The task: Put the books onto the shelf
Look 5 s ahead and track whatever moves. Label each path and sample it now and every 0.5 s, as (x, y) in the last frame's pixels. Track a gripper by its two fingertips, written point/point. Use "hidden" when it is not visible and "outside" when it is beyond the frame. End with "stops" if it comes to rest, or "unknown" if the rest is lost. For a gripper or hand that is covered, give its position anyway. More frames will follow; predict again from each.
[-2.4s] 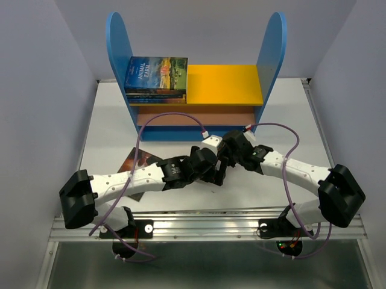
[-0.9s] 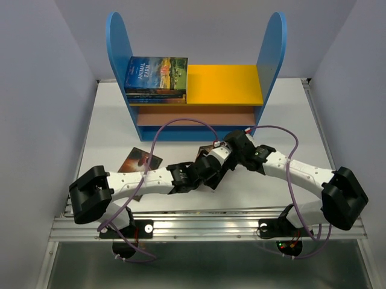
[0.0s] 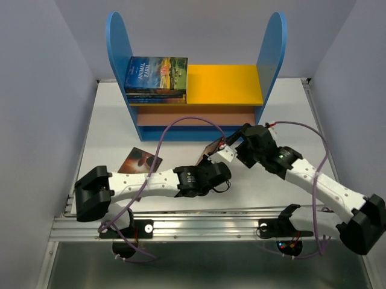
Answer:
brown Edward Tulane book: (210, 154) (221, 121) (189, 55) (176, 55) (167, 66) (163, 71) (162, 74) stops
robot's left gripper: (205, 163)/(207, 165) (213, 129)/(215, 132) (181, 65)/(182, 68) (170, 63)/(170, 66) (159, 71)/(158, 74) (156, 72)/(153, 84) (153, 71)/(150, 89) (152, 76)/(150, 98) (150, 79)/(151, 103) (147, 59)/(164, 85) (171, 89)/(189, 99)
robot's right gripper: (225, 140)/(237, 155) (248, 147)/(261, 163) (249, 147)/(262, 163) (251, 141)/(263, 158) (252, 139)/(264, 156) (251, 138)/(263, 155) (248, 139)/(262, 155) (233, 135)/(251, 146) (212, 138)/(232, 139) (204, 117)/(226, 116) (210, 90)/(232, 93)

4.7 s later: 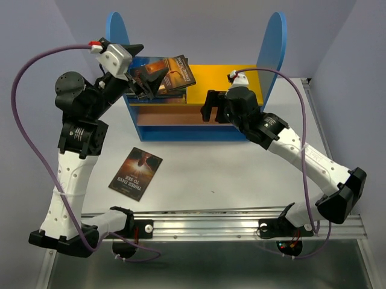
brown Edward Tulane book: (163, 75) (163, 75) (163, 75) (163, 75) (161, 75) (157, 73) (157, 73) (157, 73) (156, 72) stops
robot's left gripper: (145, 46)/(168, 67) (174, 110)/(176, 110) (158, 108)/(158, 108) (146, 101)/(146, 101) (138, 96)/(138, 96) (135, 90)/(135, 90) (135, 89)/(135, 89) (140, 90)/(140, 90) (140, 91)/(140, 91) (140, 91)/(140, 91) (137, 92)/(137, 92)
robot's right gripper: (203, 108)/(225, 108) (210, 82)/(232, 84) (202, 82)/(224, 80) (196, 79)/(217, 70) (190, 82)/(209, 70) (187, 84)/(205, 70) (188, 78)/(208, 65) (186, 76)/(206, 64) (184, 74)/(204, 62) (183, 73)/(203, 61) (182, 71)/(202, 58)

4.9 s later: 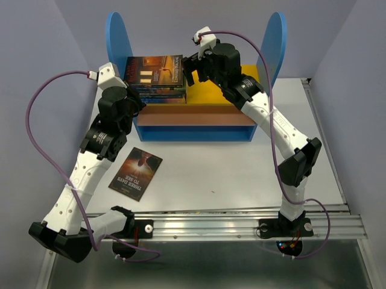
dark Three Days to See book: (136, 173) (136, 173) (136, 173) (136, 173) (142, 178) (149, 182) (153, 186) (153, 186) (154, 185) (153, 185) (150, 186)
robot's left gripper: (137, 92)/(137, 92) (136, 92)/(136, 92) (112, 114)/(133, 101) (114, 164)/(129, 148) (110, 167)/(121, 151) (127, 157)/(129, 153) (160, 163)/(162, 161) (152, 152)/(153, 151) (153, 178)/(153, 178) stops
robot's right gripper: (182, 71)/(202, 58) (183, 70)/(203, 58) (209, 69)/(233, 65) (206, 135)/(225, 130) (187, 166)/(203, 159) (182, 169)/(198, 162) (181, 174)/(196, 167) (173, 172)/(187, 163) (163, 174)/(176, 166) (161, 172)/(172, 166) (162, 171)/(166, 168)

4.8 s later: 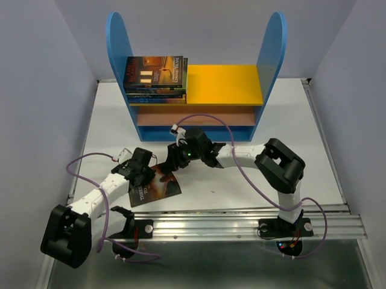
dark Three Days to See book: (153, 184) (145, 188) (144, 188) (142, 188) (148, 184) (166, 172) (183, 163) stops
robot's left gripper: (153, 177)/(153, 177) (153, 177)/(153, 177) (153, 177)/(153, 177) (153, 177)/(153, 177) (153, 175)/(154, 174) (157, 163)/(174, 156) (197, 159)/(213, 172) (189, 160)/(203, 167) (183, 165)/(183, 165) (177, 169)/(177, 169) (179, 166)/(179, 166)
robot's right gripper: (161, 171)/(167, 168) (167, 174)/(168, 173) (164, 172)/(164, 172) (161, 175)/(163, 174) (163, 171)/(163, 171) (186, 155)/(186, 155) (206, 145)/(206, 145) (207, 145)/(207, 145) (207, 155)/(218, 156) (205, 150)/(218, 151) (198, 151)/(210, 151)

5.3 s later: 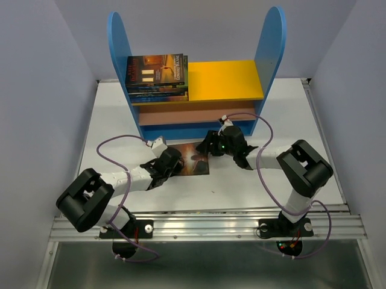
dark Three Days to See book: (185, 160) (183, 160) (182, 160) (185, 154) (198, 155) (203, 157) (206, 159) (206, 163) (213, 155) (216, 106) (198, 55)
robot's left gripper: (180, 165)/(180, 165) (180, 165)/(180, 165) (179, 167)/(179, 167) (196, 159)/(213, 169) (202, 163)/(216, 180) (206, 167)/(218, 182) (205, 165)/(216, 174) (206, 168)/(208, 169) (206, 161)/(207, 162) (206, 110)/(208, 111) (201, 48)/(202, 50)
robot's right gripper: (195, 149)/(204, 149) (189, 149)/(195, 148) (195, 149)/(195, 149) (199, 141)/(199, 141) (209, 140)/(209, 140) (210, 140)/(210, 140) (213, 146)/(213, 146) (211, 141)/(223, 150) (250, 117)/(269, 129) (259, 133)/(279, 142) (260, 136)/(282, 145)

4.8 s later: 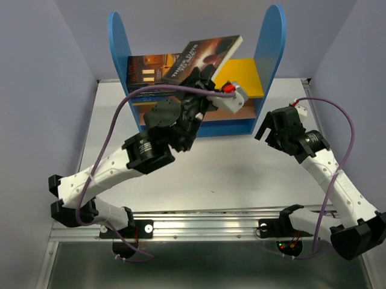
dark Three Days to See book: (203, 61) (193, 49) (179, 61) (170, 64) (161, 65) (157, 67) (158, 70) stops
robot's left gripper: (199, 69)/(200, 70) (198, 52)/(198, 54) (185, 62)/(185, 64) (178, 68)/(178, 70) (167, 67)/(168, 69) (162, 61)/(167, 72) (164, 56)/(175, 77) (173, 64)/(183, 88) (177, 66)/(187, 90) (181, 55)/(198, 80) (171, 94)/(171, 94)
robot's right gripper: (260, 134)/(281, 144) (260, 138)/(281, 147) (258, 140)/(279, 148) (257, 142)/(278, 150) (256, 141)/(277, 150) (256, 143)/(277, 151) (255, 144)/(275, 152) (254, 143)/(275, 150) (252, 144)/(273, 150) (248, 147)/(269, 151) (221, 142)/(239, 137)

